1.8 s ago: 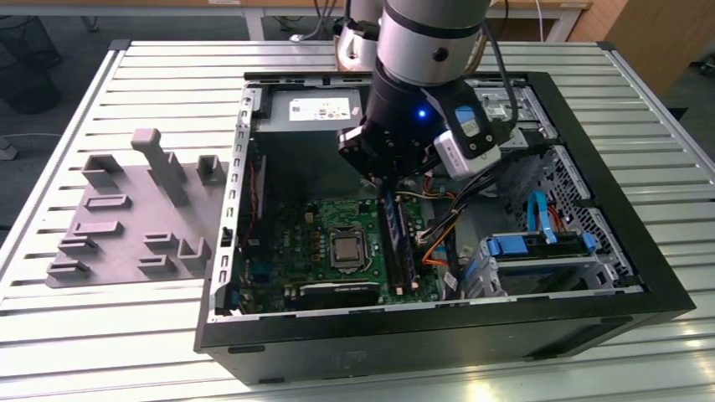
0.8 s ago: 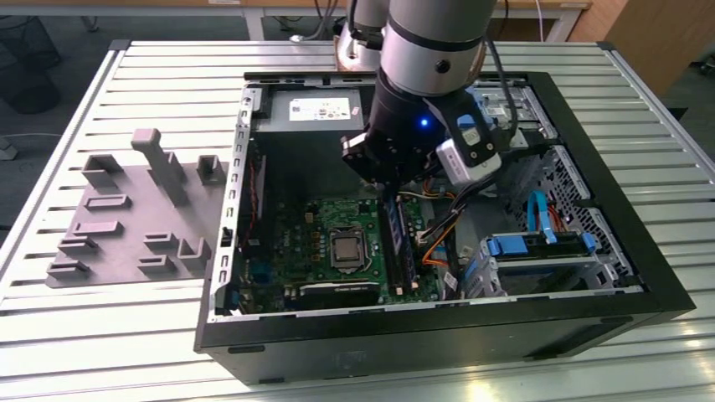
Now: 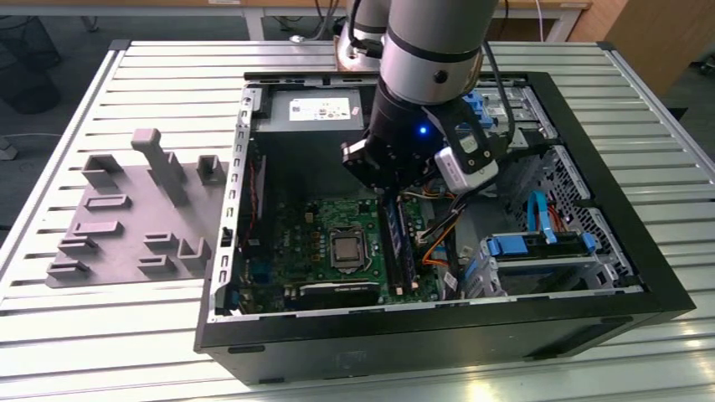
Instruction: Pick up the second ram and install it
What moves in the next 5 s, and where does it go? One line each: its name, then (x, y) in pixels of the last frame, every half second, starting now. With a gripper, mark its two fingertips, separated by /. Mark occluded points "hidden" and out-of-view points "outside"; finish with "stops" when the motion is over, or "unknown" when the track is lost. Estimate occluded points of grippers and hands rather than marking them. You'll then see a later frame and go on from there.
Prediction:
RAM stick: (394, 226) (395, 226) (396, 227) (396, 230) (395, 233) (395, 236) (394, 239) (393, 241) stops
gripper: (387, 206)/(384, 207) (388, 207)/(385, 207) (389, 208)/(386, 208) (389, 211)/(386, 211) (388, 215)/(385, 215) (388, 219)/(385, 219) (387, 223)/(384, 223) (387, 224)/(384, 224) stops

